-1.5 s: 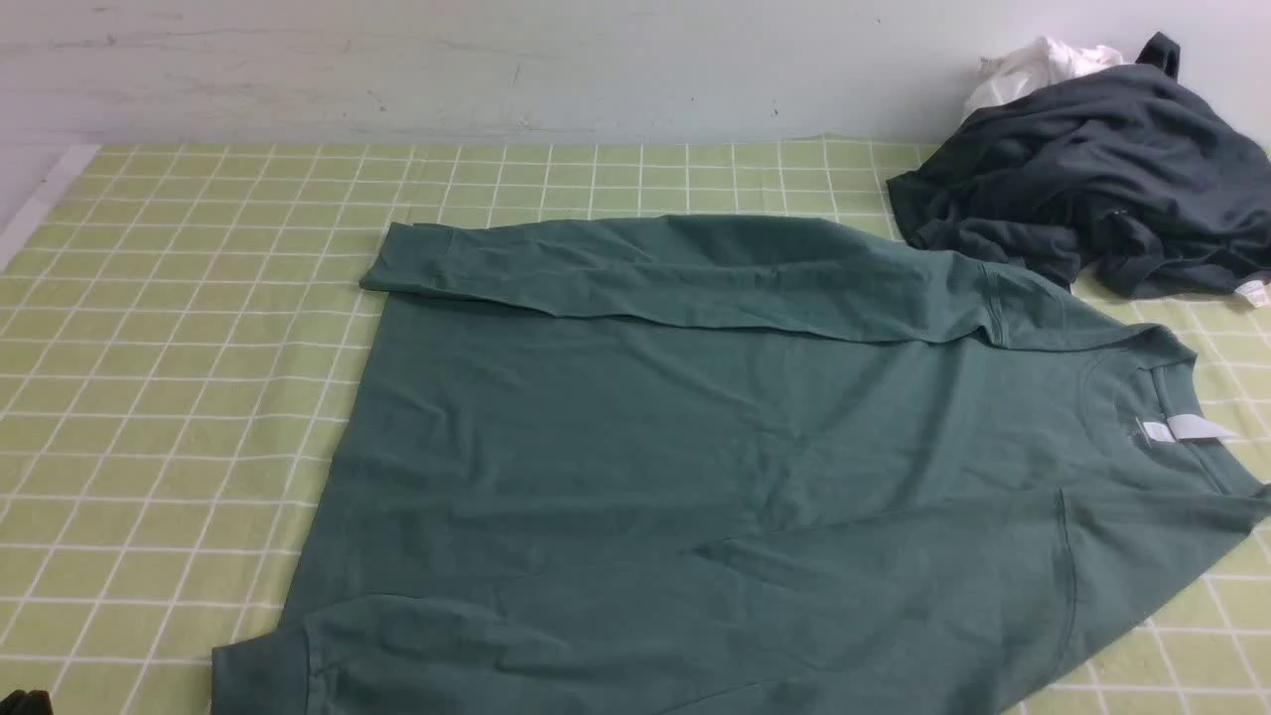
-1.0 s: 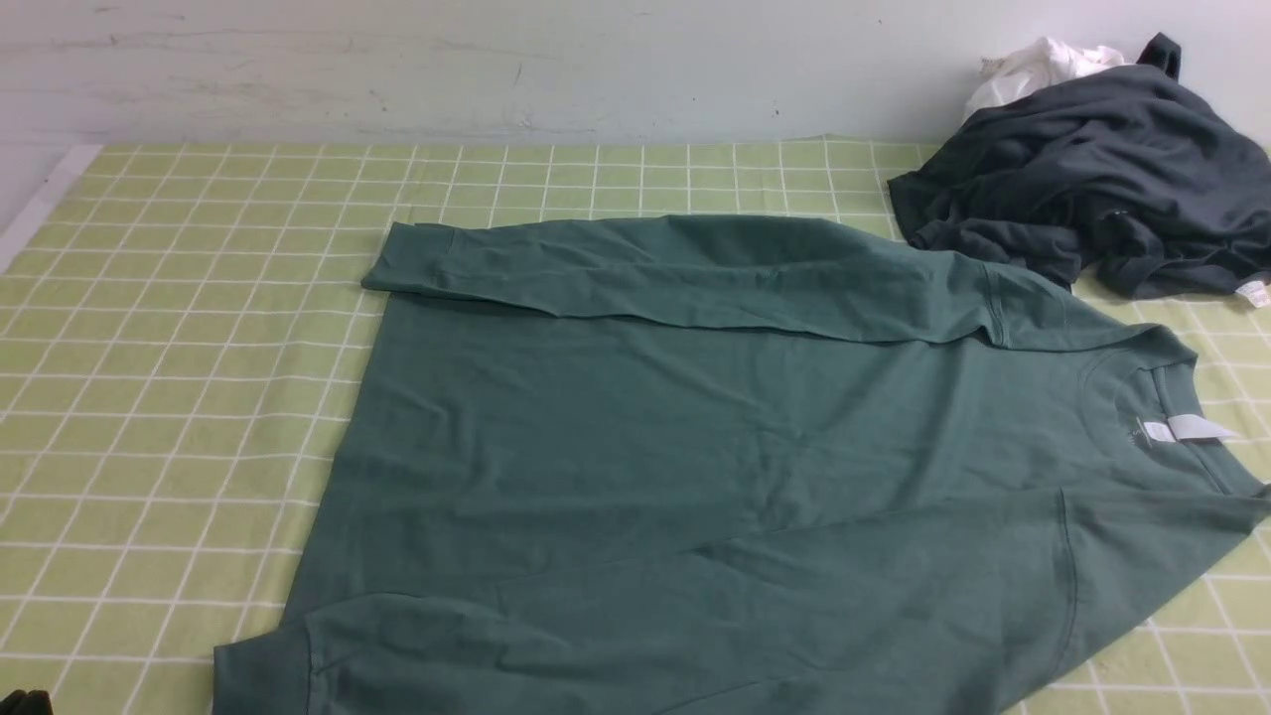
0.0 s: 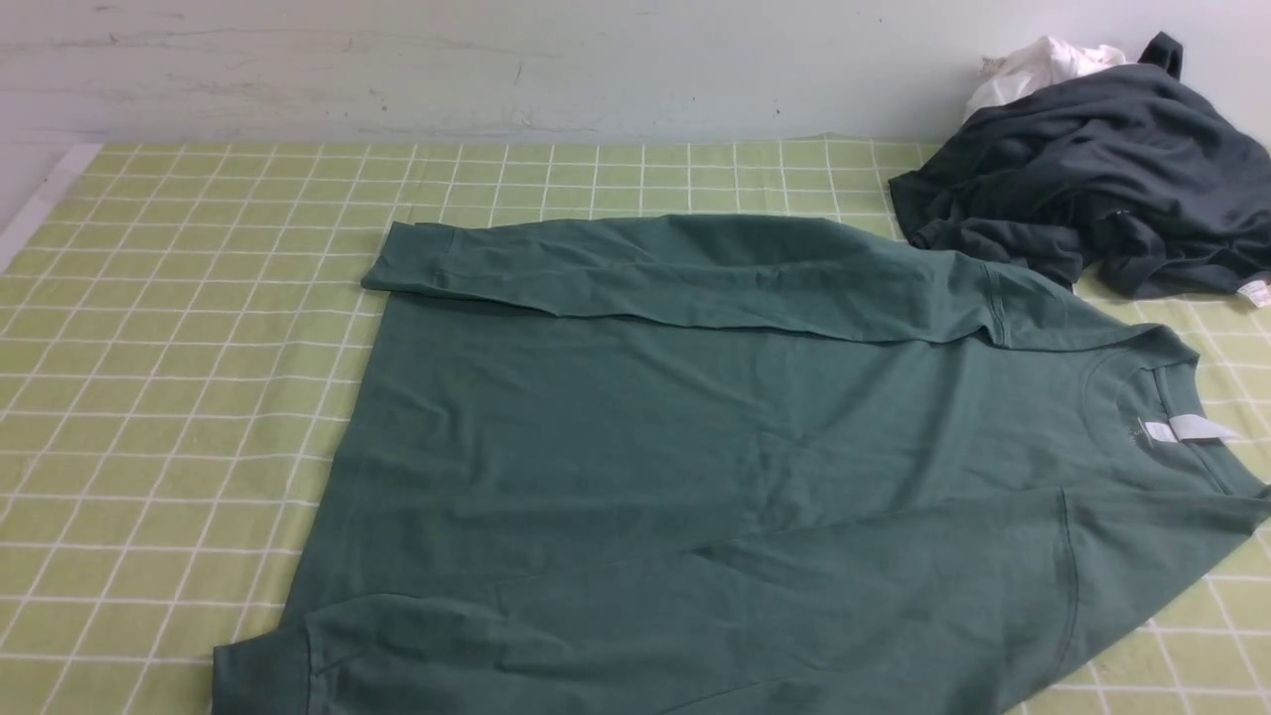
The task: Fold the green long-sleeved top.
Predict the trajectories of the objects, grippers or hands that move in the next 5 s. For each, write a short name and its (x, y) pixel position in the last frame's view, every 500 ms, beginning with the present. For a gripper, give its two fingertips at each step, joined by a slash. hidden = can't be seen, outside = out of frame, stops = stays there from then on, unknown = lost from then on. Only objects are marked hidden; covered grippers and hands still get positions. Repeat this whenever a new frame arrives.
robot's left gripper: outside outside outside (212, 639)/(223, 638) (198, 681)/(265, 671) (237, 633)/(240, 633) (254, 304)/(257, 305) (337, 245)/(386, 250) (374, 273)/(403, 272) (343, 218)/(344, 218) (297, 466)/(305, 468)
robot's right gripper: outside outside outside (1036, 575)/(1036, 575) (931, 631)/(931, 631) (922, 622)/(922, 622) (919, 622)/(919, 622) (919, 612)/(919, 612) (919, 609)/(919, 609) (919, 613)/(919, 613) (909, 630)/(909, 630)

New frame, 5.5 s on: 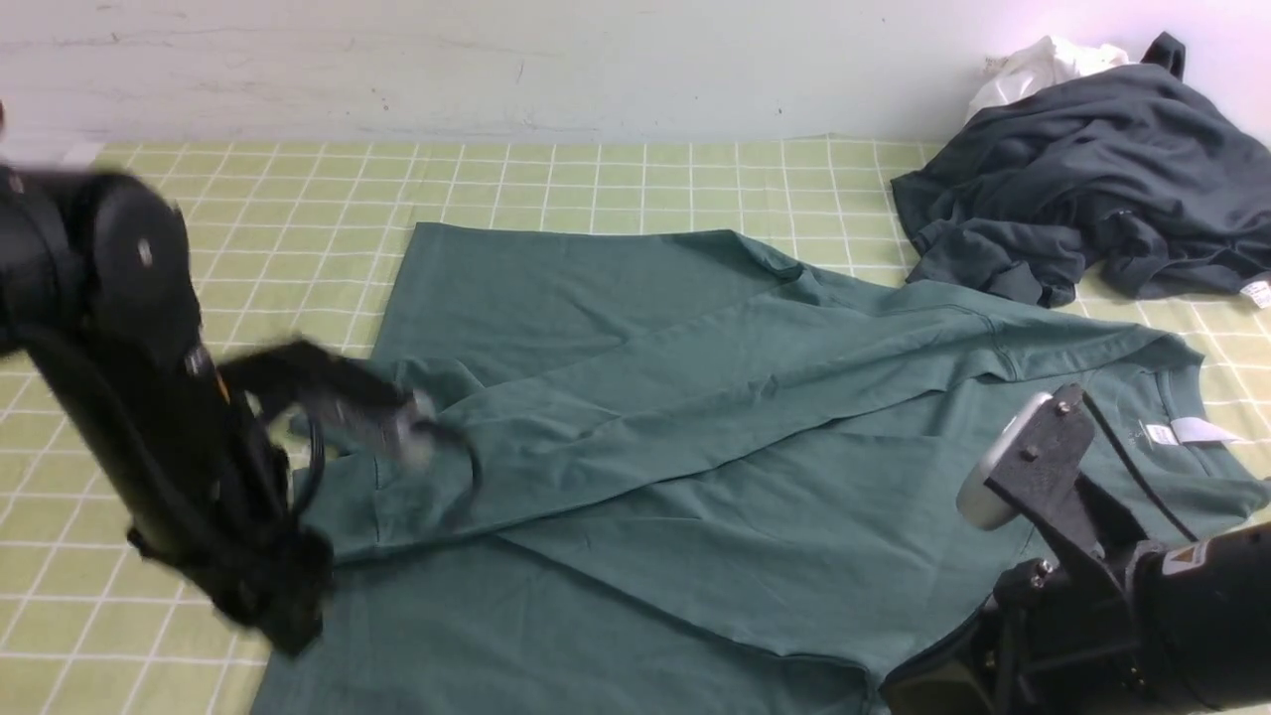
green long-sleeved top: (723, 487) (723, 487) (727, 479) (727, 479) (727, 477) (705, 373) (721, 359) (737, 345) stops
robot's left gripper: (240, 593)/(294, 632) (313, 710)/outside (318, 660)/(318, 661) (315, 651)/(316, 652) (318, 657)/(318, 658) (324, 314)/(325, 314) (423, 219)/(424, 220) (423, 172)/(459, 181) (402, 199)/(412, 199) (466, 289)/(466, 289) (365, 160)/(365, 160)
robot's right gripper: (899, 694)/(899, 694) (893, 708)/(893, 708) (939, 573)/(940, 572) (1040, 674)/(1042, 618) (1022, 633)/(1024, 615) (1003, 389)/(1003, 387) (957, 247)/(957, 246) (931, 238)/(961, 209) (846, 300)/(848, 300) (816, 198)/(816, 198) (1065, 112)/(1074, 112)

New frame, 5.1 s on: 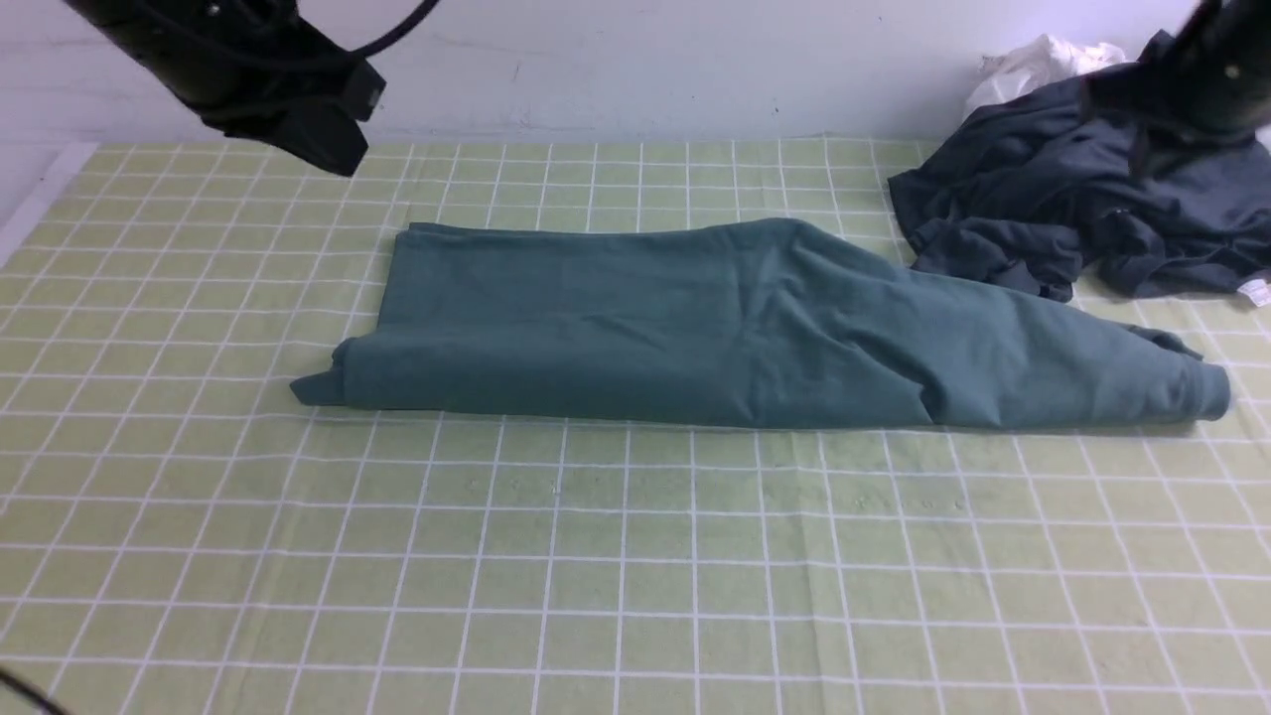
green long-sleeved top: (743, 338) (743, 338) (742, 338) (734, 337) (700, 334) (666, 330) (655, 333) (649, 336) stops
robot's left gripper: (341, 171)/(341, 171) (147, 506)/(147, 506) (127, 523)/(127, 523) (137, 531)/(137, 531) (158, 518)/(159, 518) (162, 513)/(162, 513) (168, 530)/(169, 530) (187, 530)/(188, 530) (98, 475)/(98, 475) outside (3, 536)/(3, 536)
robot's right gripper: (1141, 185)/(1156, 185) (1173, 392)/(1193, 395) (1166, 376)/(1243, 393) (1167, 386)/(1181, 388) outside (596, 102)/(598, 102) (472, 212)/(515, 201) (473, 329)/(474, 328) (434, 103)/(435, 102) outside (1219, 251)/(1220, 251)

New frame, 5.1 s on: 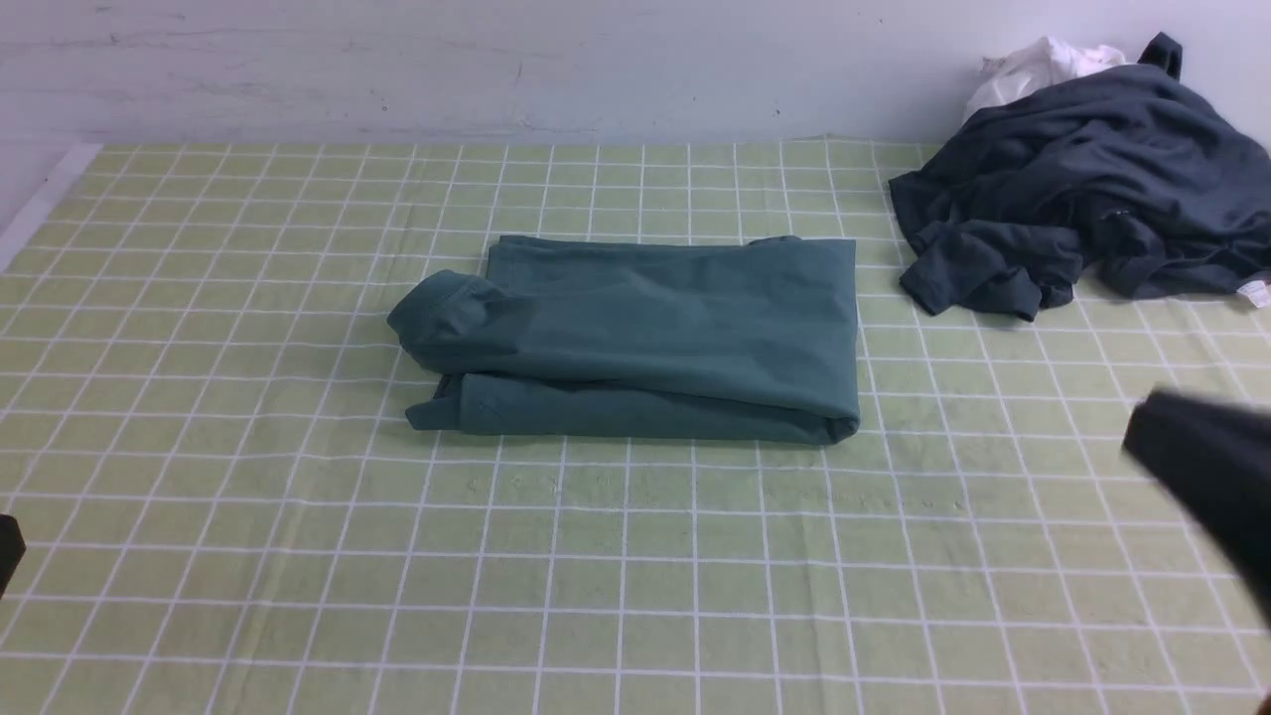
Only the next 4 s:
robot's left gripper: (3, 536)/(3, 536) (3, 537)/(3, 537) (3, 537)/(3, 537) (4, 538)/(4, 538) (4, 538)/(4, 538) (41, 655)/(41, 655) outside stops
robot's right gripper: (1144, 414)/(1146, 413) outside (1260, 666)/(1261, 666) outside stops

